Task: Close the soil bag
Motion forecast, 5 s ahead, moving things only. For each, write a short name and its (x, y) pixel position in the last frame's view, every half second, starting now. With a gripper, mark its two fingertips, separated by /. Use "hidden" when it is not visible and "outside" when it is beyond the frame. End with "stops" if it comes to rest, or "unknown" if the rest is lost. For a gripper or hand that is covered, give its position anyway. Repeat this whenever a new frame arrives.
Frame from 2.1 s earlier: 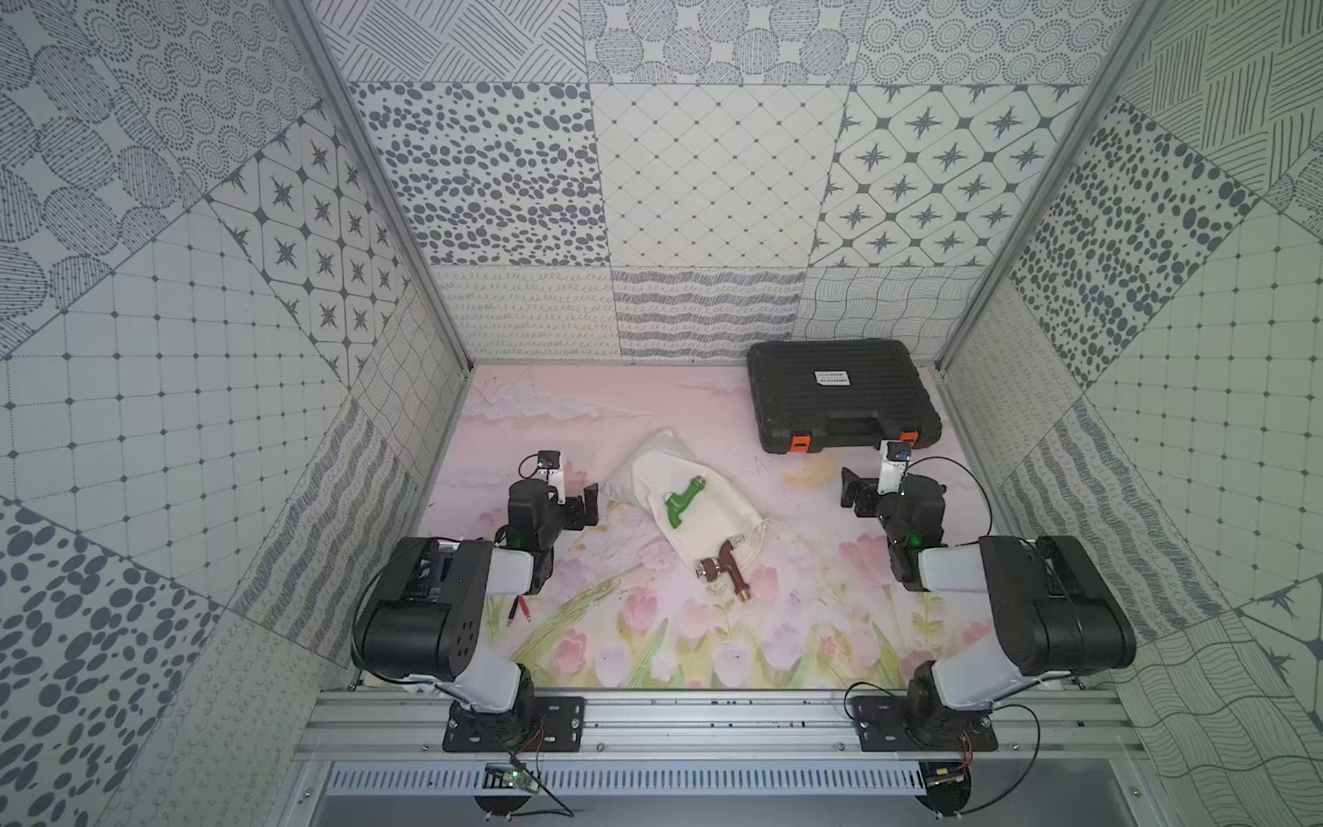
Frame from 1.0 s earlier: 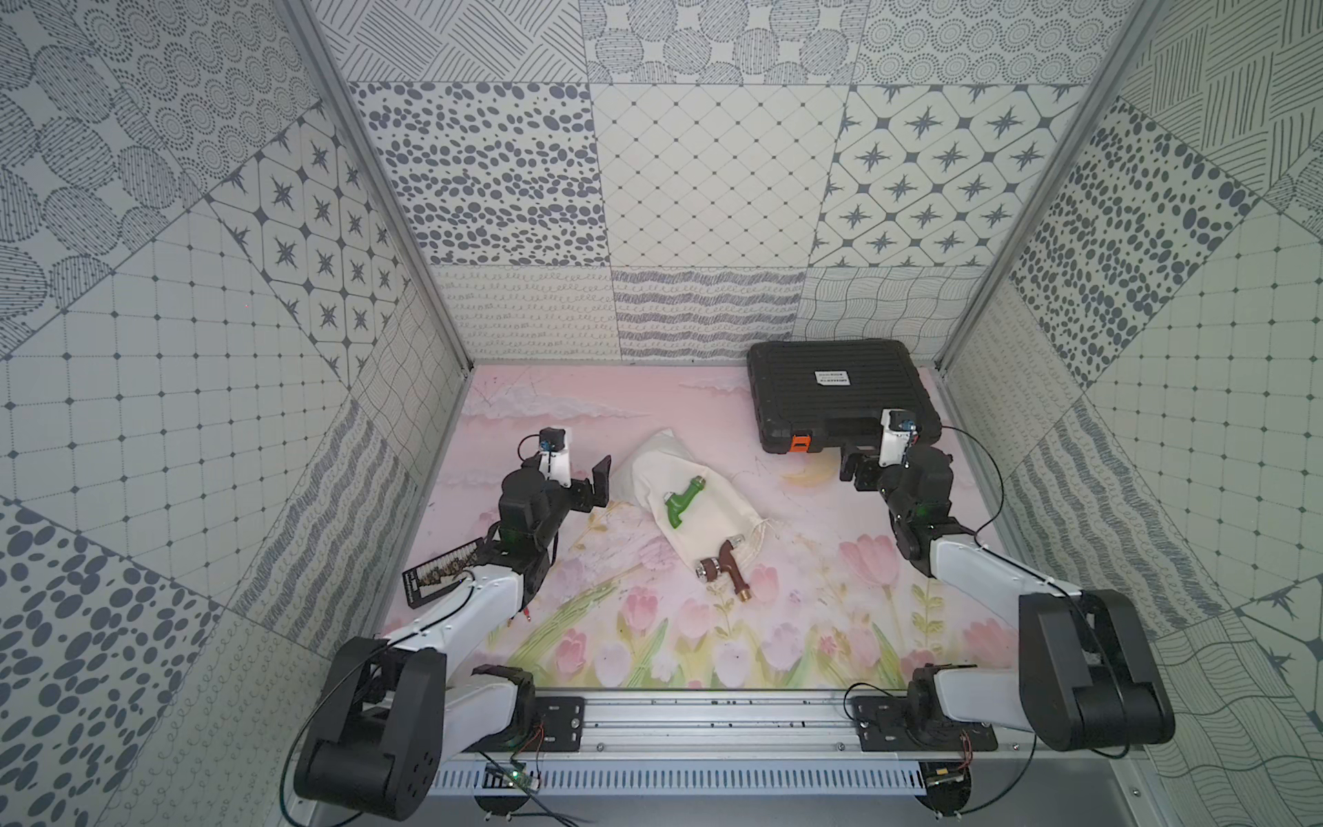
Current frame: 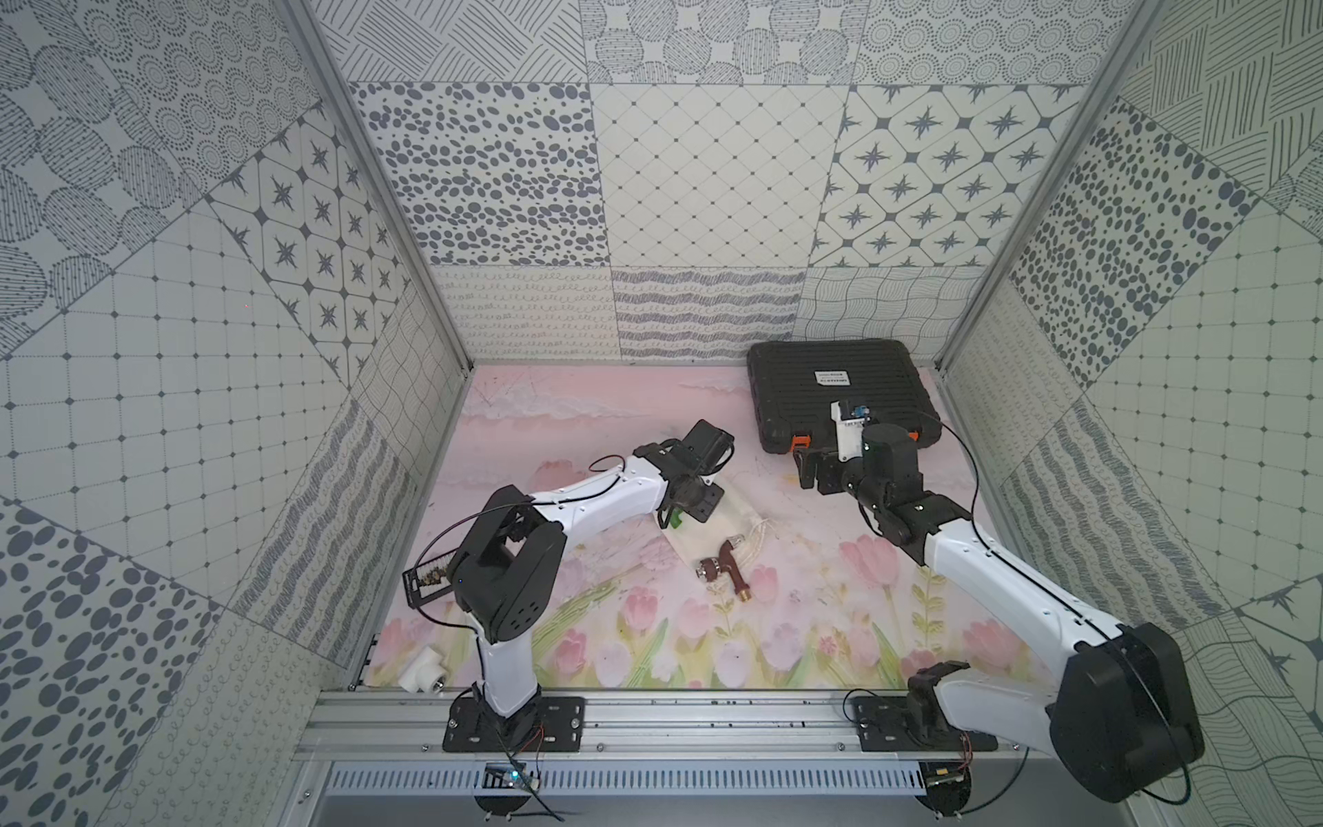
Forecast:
green plastic spray nozzle: (684, 498) (652, 500) (619, 501) (587, 502) (548, 535) (548, 535) hidden hidden hidden (548, 535) (548, 535)
red-brown tap with metal fitting: (726, 566) (726, 566) (726, 566) (726, 566) (726, 566) (726, 566) (726, 566) (767, 546) (870, 496) (883, 525) (883, 525)
robot's left gripper: (693, 488)/(711, 501) (680, 491)/(695, 503) (682, 493)/(690, 500) (593, 488)/(603, 492) (542, 528)/(562, 529) (582, 508)/(624, 513) (617, 532)/(664, 536) (625, 531)/(671, 532) (648, 528)/(695, 538) (689, 550)/(728, 575) (725, 564)/(745, 587)
robot's right gripper: (794, 453)/(841, 446) (789, 453)/(835, 446) (788, 457)/(834, 450) (759, 483)/(803, 465) (725, 555)/(763, 522) (732, 584)/(753, 566) (729, 582)/(743, 571) (737, 554)/(746, 548) (869, 511)/(881, 513) (871, 529)/(892, 537) (843, 505)/(883, 514)

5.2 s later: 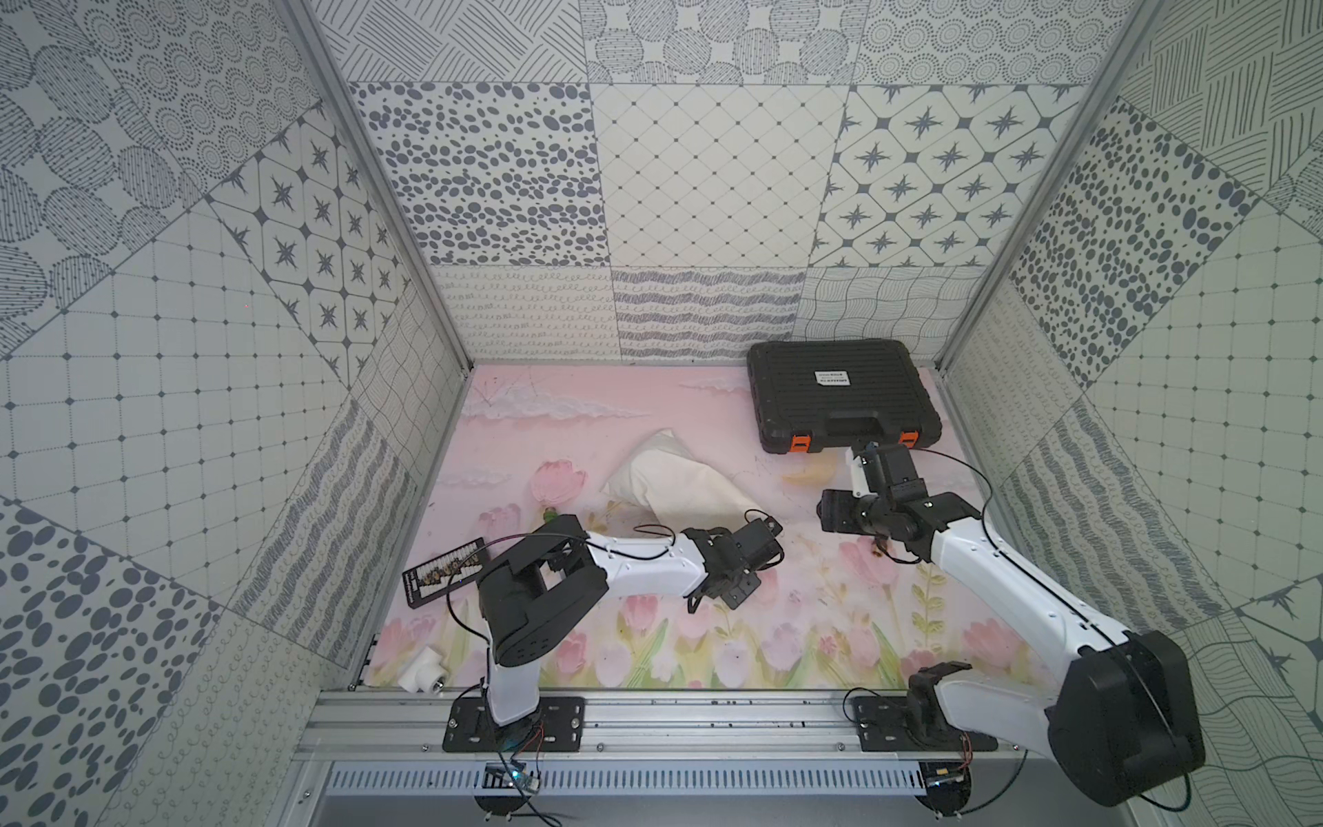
robot's left gripper: (732, 567)/(738, 574) (702, 545)/(702, 545) (694, 531)/(694, 531) (692, 532)/(692, 532) (692, 531)/(692, 531) (689, 527)/(689, 527) (677, 498)/(699, 514) (726, 441)/(743, 454) (749, 442)/(750, 443) (742, 463)/(743, 464) (711, 479)/(717, 483)
robot's right gripper: (818, 510)/(858, 513) (769, 528)/(805, 514) (747, 526)/(779, 505) (743, 495)/(772, 478) (748, 490)/(770, 477) (760, 472)/(761, 472) (753, 446)/(754, 445) (746, 442)/(747, 441) (760, 441)/(761, 440) (772, 444)/(773, 444) (812, 428)/(813, 427)

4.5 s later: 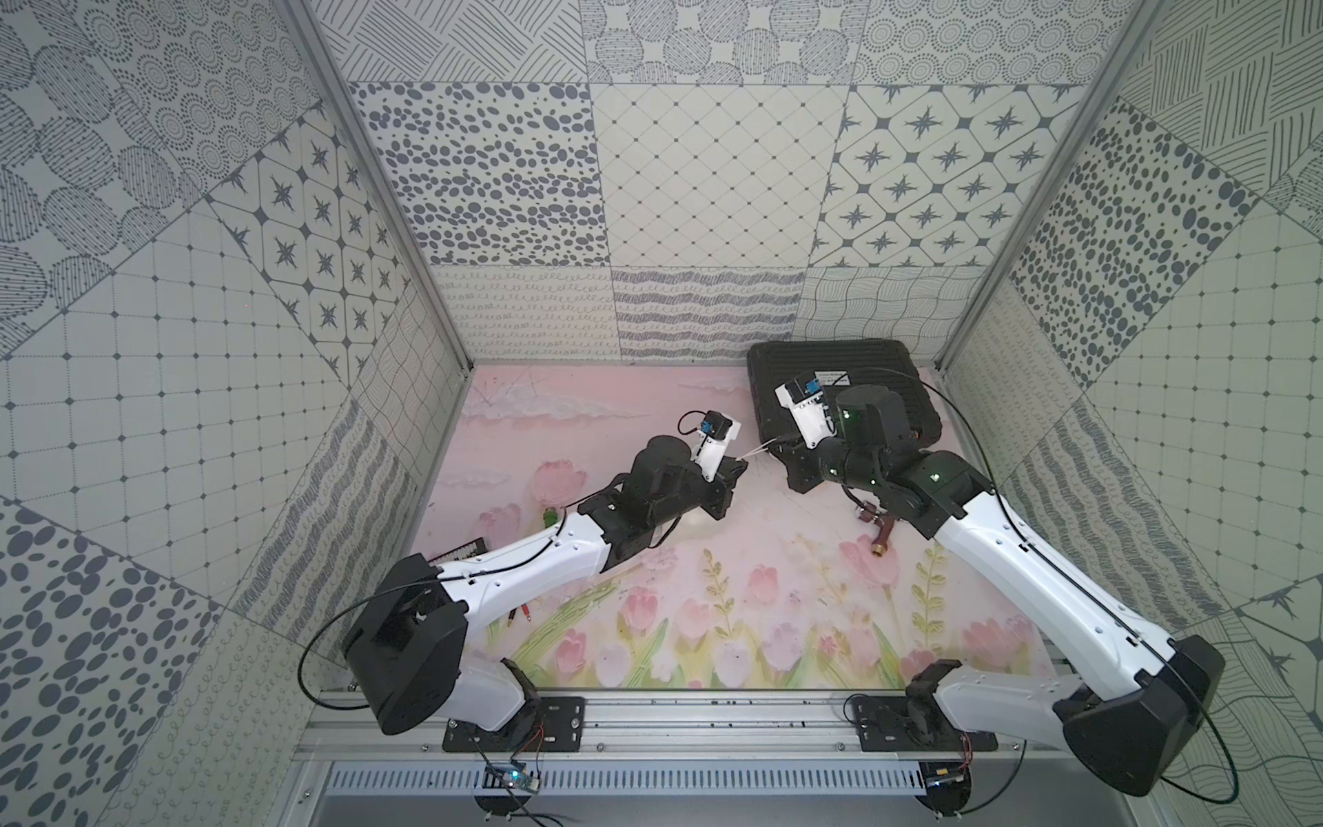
white cloth drawstring soil bag: (684, 484) (684, 498) (698, 495) (711, 491) (722, 488) (723, 486) (725, 493) stops
robot's left gripper: (742, 463)/(743, 464) (711, 479)/(717, 483) (673, 490)/(692, 497) (745, 444)/(772, 464) (797, 445)/(808, 454) (812, 440)/(814, 443) (801, 453)/(801, 453) (794, 468)/(794, 468) (786, 475)/(787, 476) stops
robot's right gripper: (772, 444)/(773, 444) (812, 428)/(813, 427) (838, 400)/(839, 400) (819, 401)/(820, 401) (820, 402)/(822, 402) (820, 404)/(821, 404) (823, 418)/(824, 418) (824, 431)/(825, 431) (827, 425)/(828, 425) (837, 428)/(838, 428) (847, 418)/(848, 418)

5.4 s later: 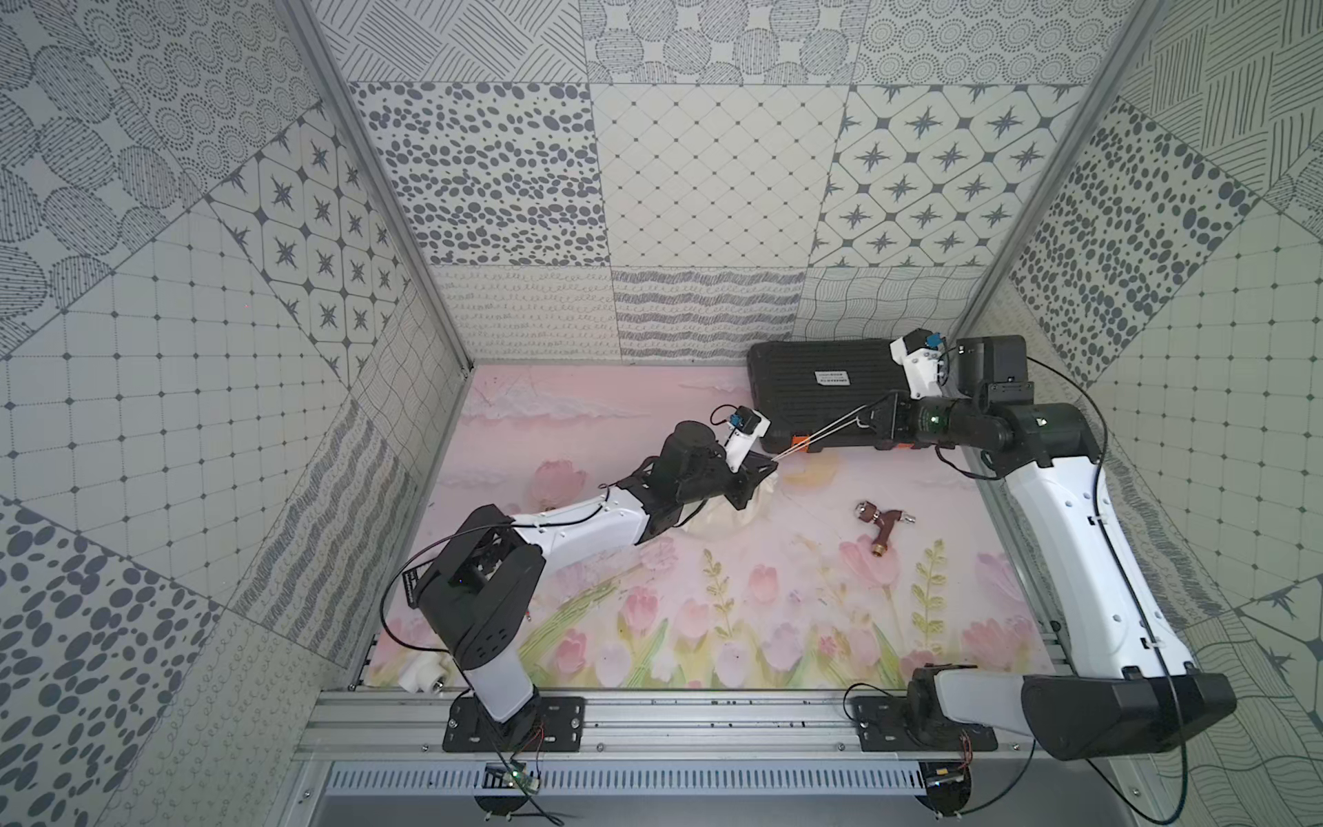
white cloth drawstring soil bag: (715, 492) (701, 471) (682, 447) (701, 492) (711, 488) (712, 493) (714, 498) stops
robot's left gripper: (769, 465)/(772, 468) (739, 419)/(742, 421) (686, 378)/(689, 379) (707, 454)/(724, 466) (740, 429)/(764, 449) (786, 438)/(801, 451) (794, 445)/(794, 445) (784, 470)/(784, 470) stops
robot's right gripper: (864, 412)/(865, 412) (849, 394)/(850, 394) (801, 359)/(802, 359) (813, 381)/(814, 380) (825, 362)/(826, 362) (825, 363)/(826, 363) (830, 375)/(831, 374) (835, 398)/(836, 398) (843, 404)/(844, 404) (860, 407)/(861, 408) (882, 411)/(883, 412)

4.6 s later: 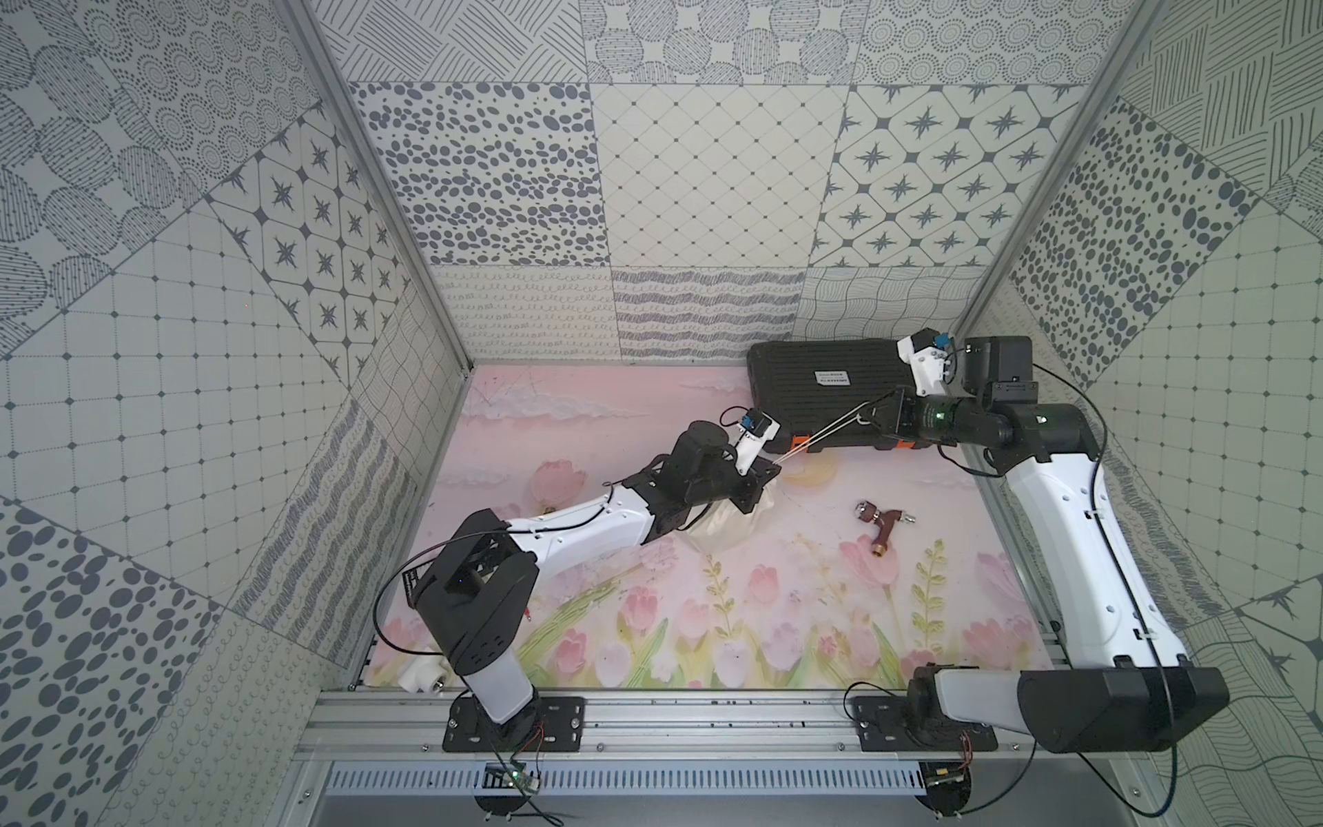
white cloth drawstring soil bag: (719, 500) (722, 499) (722, 497) (708, 485) (682, 462) (691, 490) (703, 492) (705, 489) (711, 492) (718, 503) (719, 507)
robot's left gripper: (773, 471)/(775, 473) (774, 474)/(778, 477) (772, 477)/(776, 480) (746, 439)/(750, 441) (668, 393)/(673, 395) (679, 462)/(701, 476) (725, 446)/(756, 471) (783, 449)/(806, 465) (803, 466)/(803, 466) (796, 490)/(796, 490) (790, 499)/(795, 503)
robot's right gripper: (866, 408)/(867, 408) (889, 410)/(890, 410) (904, 407)/(905, 407) (887, 395)/(888, 395) (808, 355)/(809, 355) (829, 359)/(830, 359) (836, 357)/(837, 357) (838, 363)/(839, 363) (844, 373)/(845, 373) (850, 391)/(851, 392) (870, 396)/(871, 396)

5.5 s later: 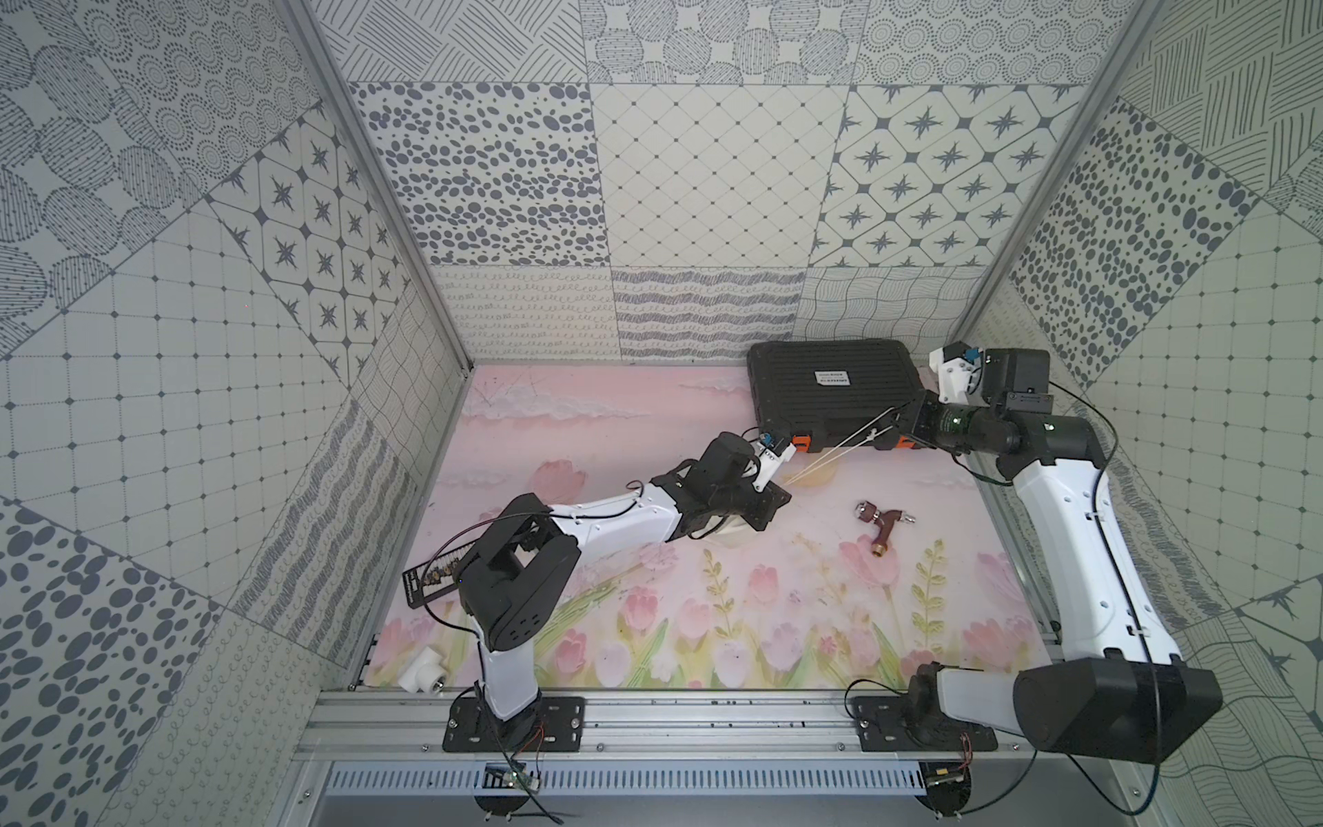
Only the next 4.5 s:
white cloth drawstring soil bag: (719, 507) (712, 499) (684, 463) (664, 479) (659, 488) (673, 488) (674, 486) (676, 488) (684, 494) (686, 494)
robot's left gripper: (784, 500)/(786, 502) (783, 492)/(785, 494) (705, 401)/(707, 402) (654, 401)/(657, 403) (674, 464)/(697, 481) (730, 453)/(752, 472) (760, 451)/(765, 455) (761, 468)/(761, 468) (762, 485)/(762, 485) (764, 483)/(764, 484)
robot's right gripper: (890, 414)/(891, 414) (903, 420)/(904, 421) (828, 384)/(828, 384) (777, 360)/(778, 360) (799, 376)/(801, 375) (804, 384)/(805, 384) (806, 388)/(807, 388) (814, 391)/(815, 391) (832, 409)/(833, 409) (845, 412)/(846, 412)

